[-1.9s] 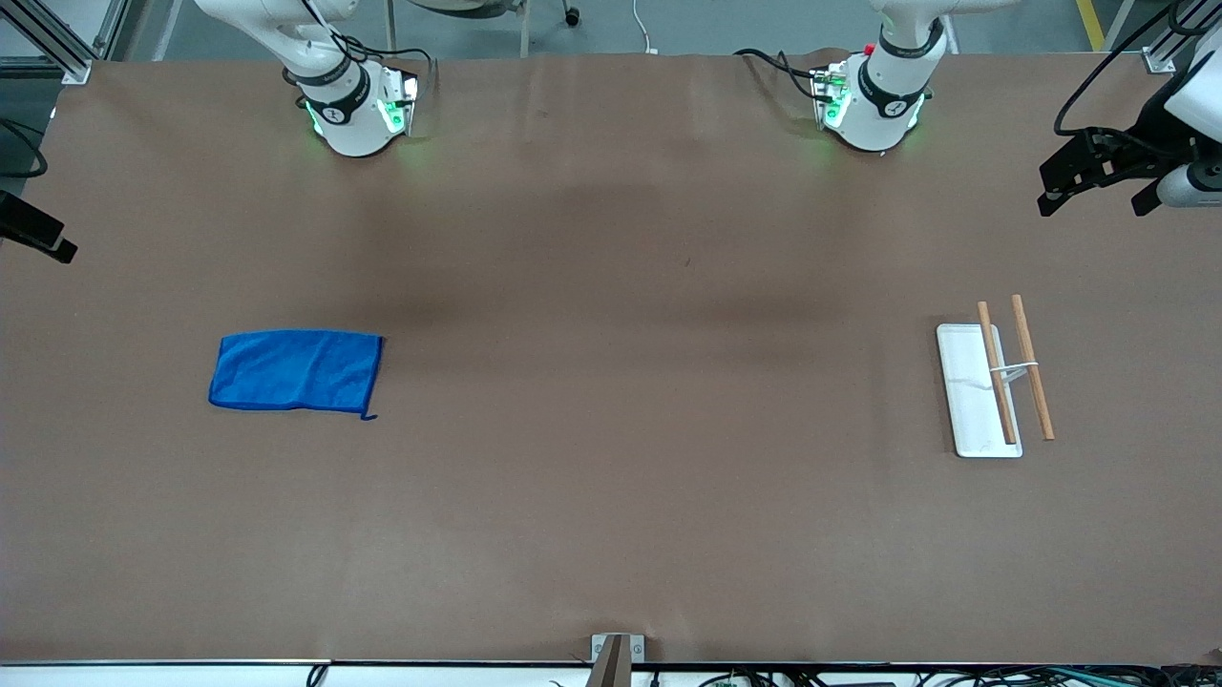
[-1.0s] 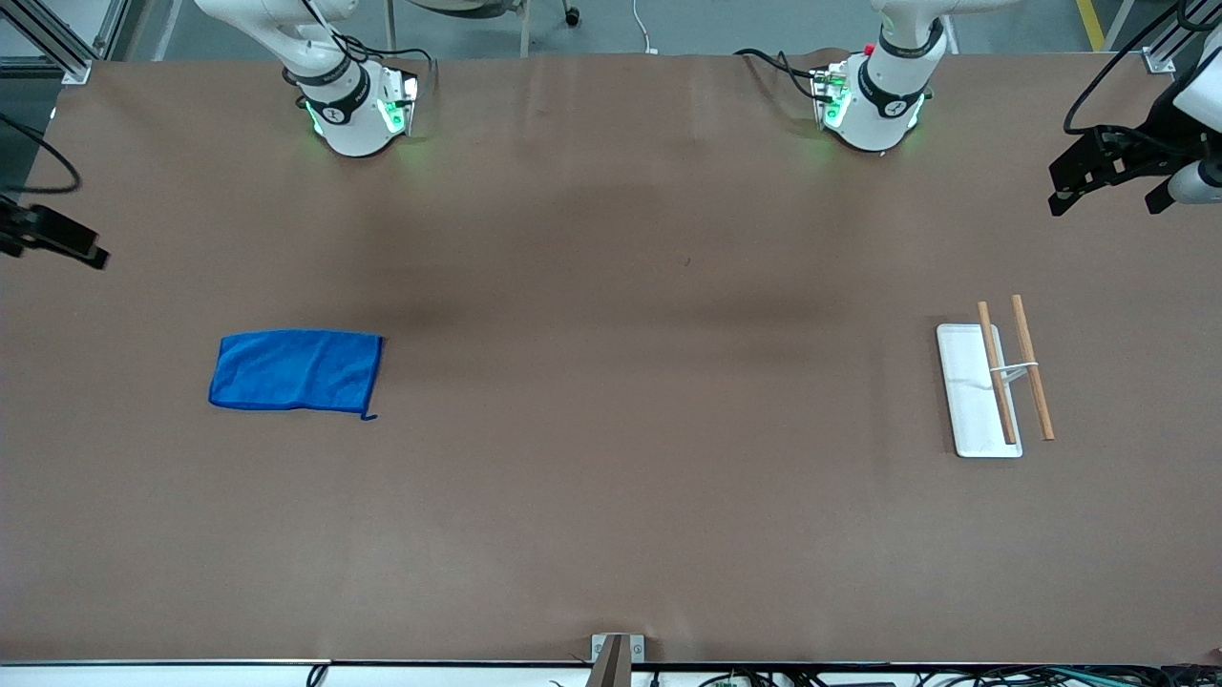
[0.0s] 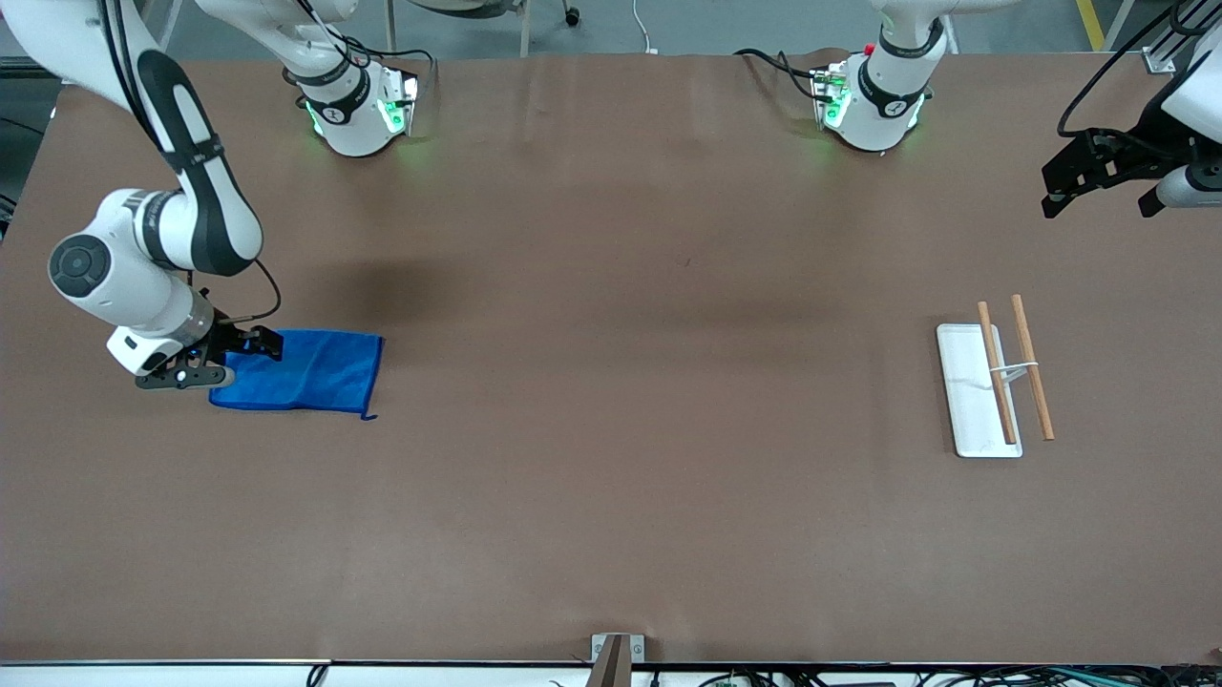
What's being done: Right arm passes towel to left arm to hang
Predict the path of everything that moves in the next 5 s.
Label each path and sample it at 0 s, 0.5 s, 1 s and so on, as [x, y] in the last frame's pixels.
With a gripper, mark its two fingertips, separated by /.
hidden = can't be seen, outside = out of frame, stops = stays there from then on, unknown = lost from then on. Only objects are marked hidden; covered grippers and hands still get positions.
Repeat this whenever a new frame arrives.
blue towel: [296, 370] [299, 370] [305, 367] [312, 363] [399, 346] [496, 328] [592, 309] [656, 288] [695, 280] [712, 282] [722, 290]
robot's left gripper: [1046, 214]/[1134, 213] [1045, 216]/[1133, 215] [1045, 216]/[1133, 216] [1040, 214]/[1128, 214] [900, 212]/[968, 230] [833, 293]/[861, 317] [809, 325]/[800, 347] [773, 319]/[744, 335] [744, 316]/[713, 325] [736, 310]/[708, 311] [728, 305]/[712, 306]
robot's right gripper: [221, 360]/[273, 356] [247, 366]/[294, 361] [266, 369]/[287, 367] [273, 350]/[277, 350] [314, 339]/[318, 338] [468, 317]/[471, 316] [584, 297]/[587, 296] [655, 274]/[657, 273] [706, 267]/[709, 266] stops

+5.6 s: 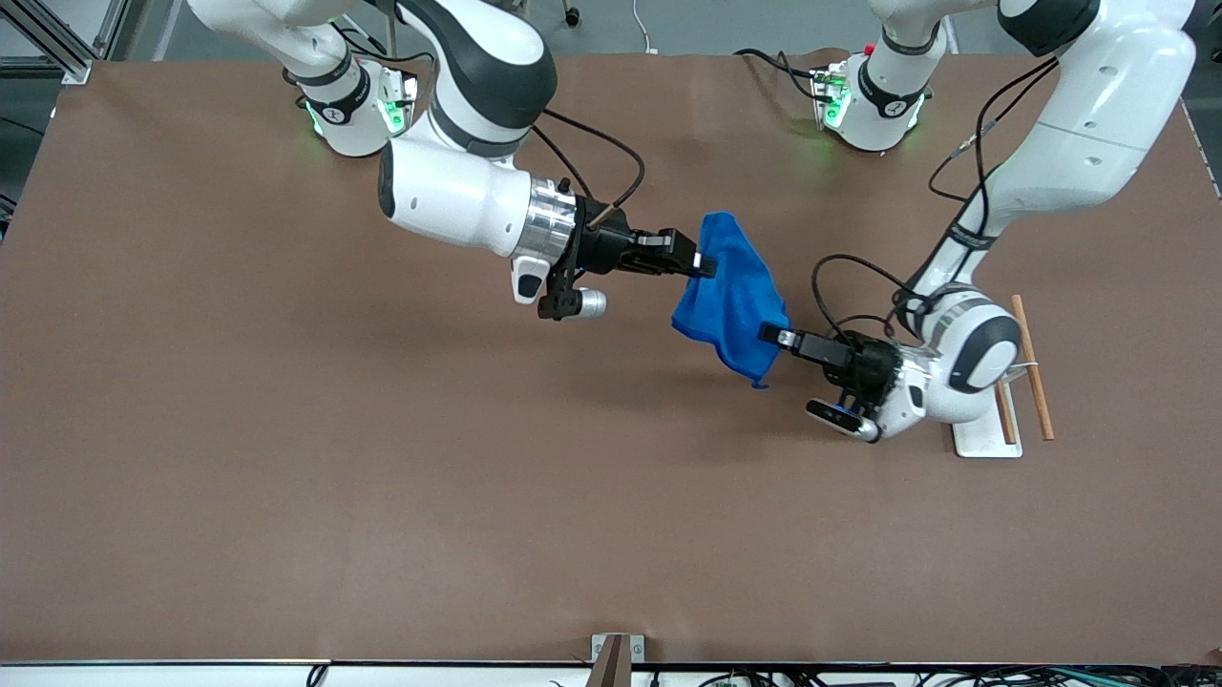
blue towel: [731, 300] [820, 401] [818, 389] [942, 404] [962, 385] [991, 379] [1019, 373] [1031, 373] [1033, 374] [1002, 374] [999, 376]
robot's left gripper: [760, 330]/[759, 330] [808, 353]/[808, 353] [862, 392]/[862, 391] [949, 386]/[950, 385] [993, 366]/[994, 365] [1055, 352]/[1056, 351] [1098, 357]/[1099, 356] [1120, 368]/[1121, 368] [1117, 377]/[1120, 377] [1121, 388]/[1155, 383] [1118, 402]/[1177, 396]
robot's right gripper: [705, 270]/[714, 269] [527, 330]/[570, 328] [270, 366]/[326, 378] [99, 308]/[164, 322] [1, 241]/[77, 255] outside/[79, 251] outside/[71, 249] stops

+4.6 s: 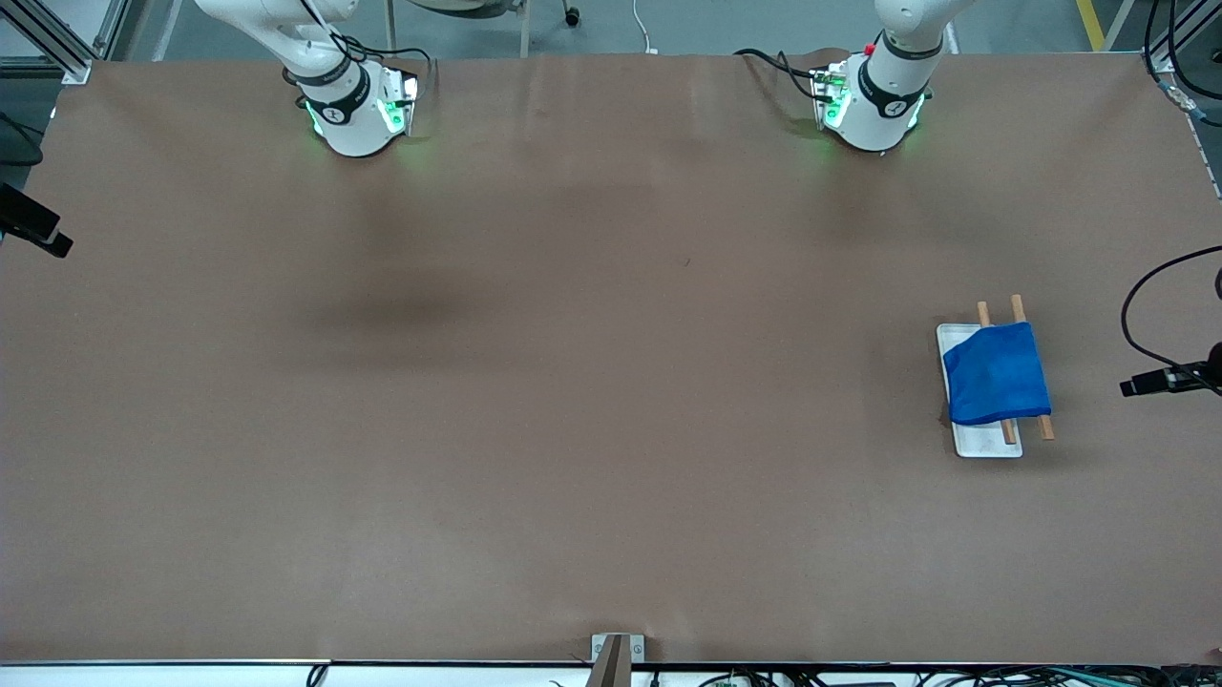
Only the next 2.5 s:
robot's left gripper: [1124, 390]/[1163, 385] [1115, 404]/[1174, 397] [1073, 379]/[1141, 367] [1051, 345]/[1129, 338] [1030, 306]/[1115, 304] [1004, 246]/[1089, 245]

